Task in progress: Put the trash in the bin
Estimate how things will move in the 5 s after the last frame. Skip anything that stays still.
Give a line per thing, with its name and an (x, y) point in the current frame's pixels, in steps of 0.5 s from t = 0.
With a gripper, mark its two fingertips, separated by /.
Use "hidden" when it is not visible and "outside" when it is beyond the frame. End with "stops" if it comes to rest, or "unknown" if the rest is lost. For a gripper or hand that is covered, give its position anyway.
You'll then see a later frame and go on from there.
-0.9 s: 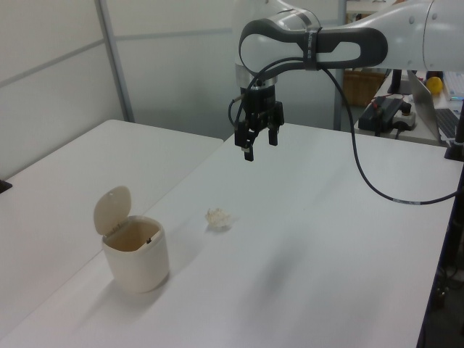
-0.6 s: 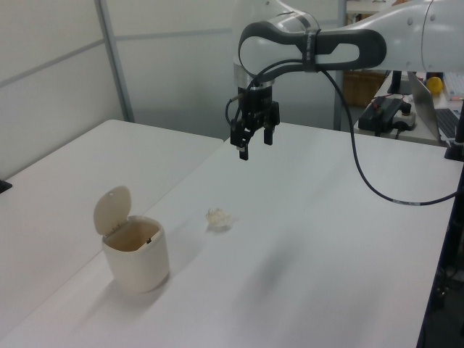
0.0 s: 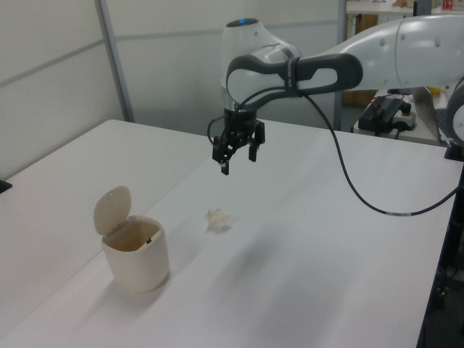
crumpled white paper: (218, 219) (218, 219) (218, 219) (218, 219) (220, 218) (218, 212) (192, 199) (162, 206) (147, 229) hidden hidden
gripper: (251, 162)/(226, 174) (239, 185)/(213, 198) (237, 205)/(212, 219) (239, 208)/(214, 222) (232, 213)/(214, 223) (221, 211)/(215, 215) (193, 191)/(186, 193) (162, 209)/(154, 211) (154, 222)/(137, 224) (165, 217)/(130, 221) (194, 213)/(161, 226)

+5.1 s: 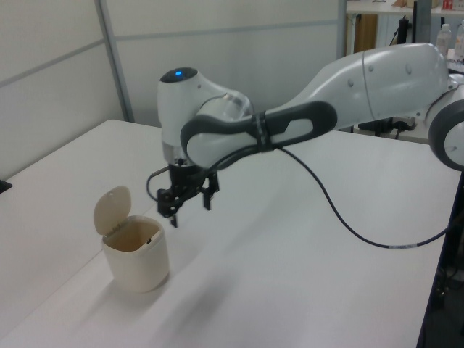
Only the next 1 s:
gripper: (206, 209)/(175, 225) (257, 168)/(234, 187) (281, 141)/(260, 157)

